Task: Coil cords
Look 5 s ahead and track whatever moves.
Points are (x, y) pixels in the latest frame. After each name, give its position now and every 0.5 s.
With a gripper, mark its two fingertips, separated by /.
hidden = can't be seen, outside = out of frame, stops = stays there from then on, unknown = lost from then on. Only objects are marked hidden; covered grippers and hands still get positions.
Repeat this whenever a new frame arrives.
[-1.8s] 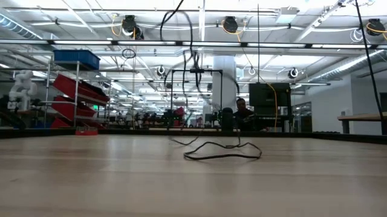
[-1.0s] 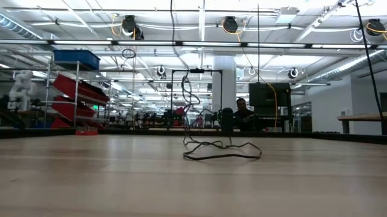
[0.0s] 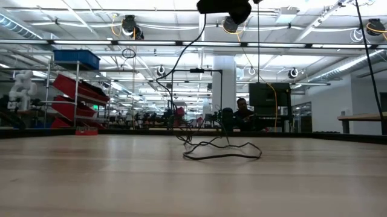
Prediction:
black cord: (198, 123) (189, 122) (190, 122) (191, 122) (195, 121) (194, 121) (194, 121) (194, 121) (194, 121) (196, 121) (199, 120)

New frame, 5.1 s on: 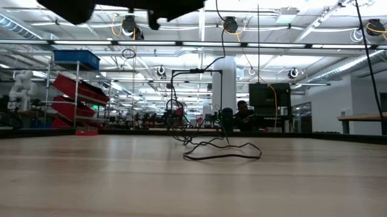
black cord: (200, 119) (200, 121) (200, 121) (202, 120) (200, 120) (201, 121) (202, 120) (195, 118) (188, 116) (162, 118) (167, 123)
left gripper: (203, 5)/(213, 0) (226, 16)/(244, 4) (226, 36)/(247, 16) (236, 36)/(258, 22) (242, 25)/(243, 14) (236, 28)/(238, 20) (235, 28)/(238, 20) outside outside outside outside

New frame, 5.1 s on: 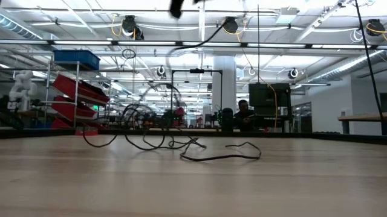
black cord: (167, 124) (213, 124) (192, 111) (168, 112) (158, 121) (156, 123) (181, 127) (201, 133) stops

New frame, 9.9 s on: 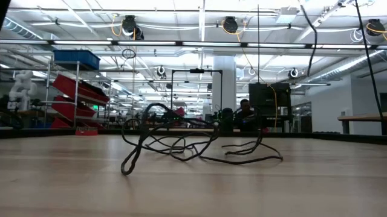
black cord: (201, 128) (183, 129) (180, 131) (190, 140) (198, 141) (201, 139) stops
left gripper: outside outside outside (196, 17)/(201, 11) outside outside (241, 5)/(241, 1) outside outside outside (244, 1)/(244, 0)

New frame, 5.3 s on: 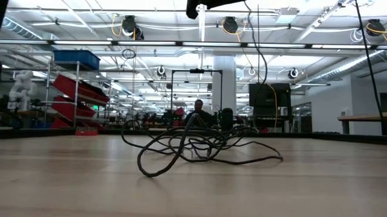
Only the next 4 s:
black cord: (200, 138) (198, 138) (195, 137) (192, 137) (187, 136) (192, 139) (195, 141) (195, 139) (195, 137)

